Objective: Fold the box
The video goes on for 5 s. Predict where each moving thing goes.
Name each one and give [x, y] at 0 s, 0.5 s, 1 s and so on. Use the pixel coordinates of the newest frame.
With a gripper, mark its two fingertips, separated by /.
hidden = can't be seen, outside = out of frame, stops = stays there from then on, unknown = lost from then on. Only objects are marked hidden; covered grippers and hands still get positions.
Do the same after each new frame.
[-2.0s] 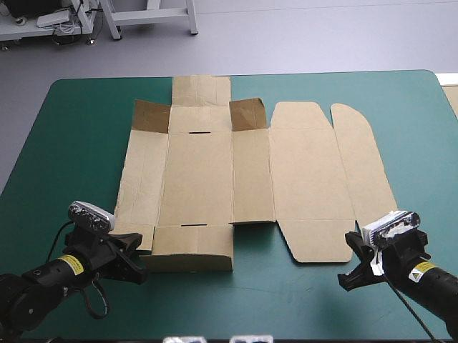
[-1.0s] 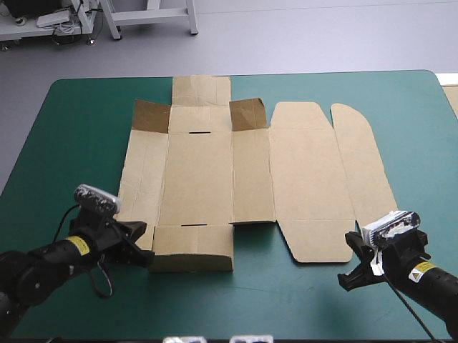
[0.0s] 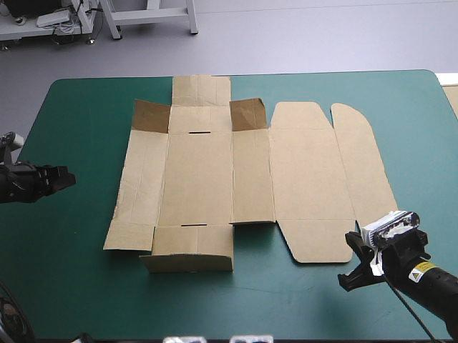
brown cardboard box: [250, 176] [250, 176] [250, 175] [251, 175] [255, 172] [260, 172] [264, 196] [268, 216] [258, 225] [250, 229] [247, 228]
left gripper: [72, 176]/[75, 181] [94, 186]/[74, 199] [118, 192]/[104, 201] [142, 198]/[135, 203] [157, 182]/[153, 187] [168, 156]/[164, 161] [188, 150]/[185, 155] [202, 158]/[200, 164] [187, 126]/[192, 188] [179, 111]/[187, 195] [176, 109]/[188, 193]
right gripper: [340, 281]/[347, 237] [340, 281]/[347, 237] [340, 281]/[347, 237] [340, 281]/[347, 237] [340, 281]/[347, 237] [340, 278]/[348, 235] [346, 262]/[357, 222] [358, 229]/[377, 194] [347, 173]/[369, 146] [328, 123]/[353, 107] [305, 100]/[329, 99]

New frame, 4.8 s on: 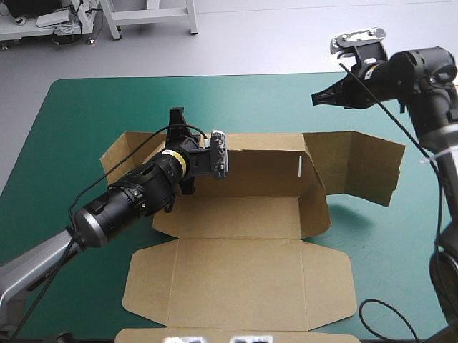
brown cardboard box: [248, 229] [244, 228] [226, 230] [223, 232] [222, 234] [222, 238] [223, 239] [225, 241] [229, 240] [235, 237] [253, 230]
left gripper: [177, 109]/[188, 193] [174, 109]/[188, 193] [171, 110]/[183, 194] [168, 111]/[181, 195] [170, 114]/[179, 199] [178, 120]/[177, 206] [182, 127]/[175, 212] [187, 134]/[179, 219] [186, 131]/[186, 218] [188, 130]/[198, 217] [196, 124]/[225, 210]
right gripper: [312, 99]/[336, 94] [294, 104]/[315, 111] [288, 131]/[307, 141] [294, 151]/[312, 156] [296, 183]/[310, 173] [301, 226]/[302, 198] [306, 245]/[287, 220] [291, 239]/[272, 217] [292, 226]/[285, 199] [291, 211]/[297, 180] [286, 185]/[298, 161]

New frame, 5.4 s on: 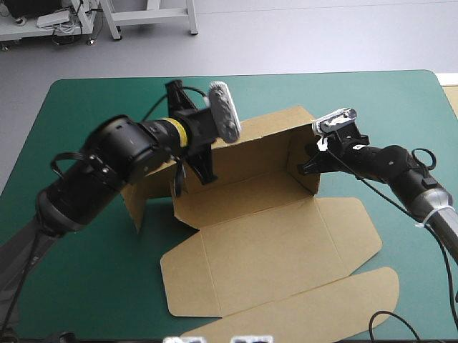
brown cardboard box: [266, 227] [269, 228] [271, 228] [265, 217] [265, 217] [264, 217] [277, 192] [284, 171] [287, 153] stops
left gripper: [173, 83]/[210, 182] [128, 93]/[152, 144] [90, 102]/[104, 114] [87, 107]/[102, 119] [85, 108]/[99, 119] [82, 109]/[97, 119] [77, 112]/[90, 120] [94, 123]/[99, 131] [118, 137]/[113, 145] [137, 127]/[135, 133] [158, 117]/[158, 121]
right gripper: [298, 169]/[307, 149] [300, 156]/[312, 150] [300, 139]/[313, 145] [293, 99]/[292, 114] [288, 120]/[293, 135] [283, 138]/[297, 152] [314, 114]/[325, 124] [337, 97]/[347, 105] [356, 85]/[366, 90] stops

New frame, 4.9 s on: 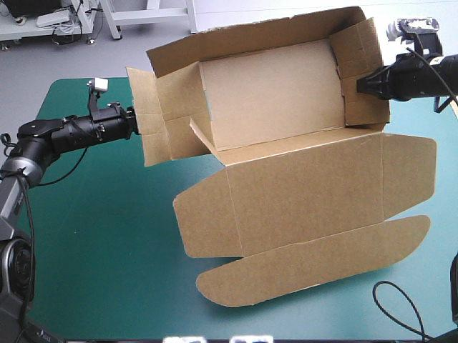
brown cardboard box: [289, 152] [298, 156] [297, 156] [283, 151] [271, 148] [260, 163] [251, 182] [251, 210] [247, 214] [253, 217] [259, 219]
left gripper: [154, 118]/[154, 122] [179, 112]/[179, 116] [192, 112]/[192, 117] [200, 111]/[199, 118] [200, 104]/[196, 115] [197, 115]/[180, 122] [196, 128]/[168, 131] [206, 150]/[172, 155] [204, 156]/[169, 161] [209, 166]/[174, 170] [215, 169]/[180, 172]
right gripper: [357, 85]/[368, 90] [352, 90]/[364, 94] [339, 91]/[351, 95] [317, 90]/[330, 92] [302, 84]/[317, 87] [297, 94]/[309, 99] [289, 107]/[303, 115] [274, 136]/[299, 146] [269, 140]/[295, 151] [269, 141]/[295, 153] [271, 144]/[298, 155]

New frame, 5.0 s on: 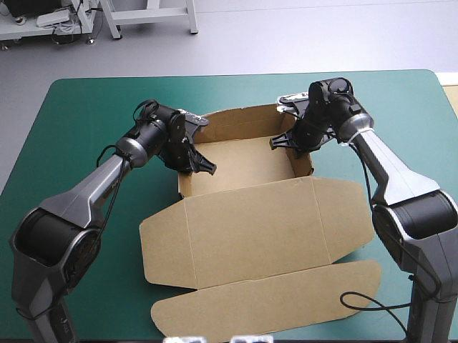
brown cardboard box: [259, 219] [256, 220] [255, 218] [254, 218] [302, 200] [367, 184] [395, 186] stops
left gripper: [215, 169]/[180, 172] [209, 153]/[193, 160] [163, 136]/[166, 154] [117, 198]/[134, 222] [107, 241]/[128, 265] [109, 241]/[132, 266] [110, 241]/[132, 264] [112, 238]/[134, 262] [121, 233]/[139, 258] [130, 236]/[145, 261] [135, 243]/[149, 267]
right gripper: [271, 144]/[298, 155] [272, 131]/[283, 143] [274, 120]/[279, 135] [270, 131]/[284, 143] [326, 123]/[347, 135] [407, 109]/[427, 124] [445, 113]/[455, 129] [451, 93]/[453, 104] [434, 61]/[441, 60] [370, 137]/[378, 118] [341, 234]/[348, 197]

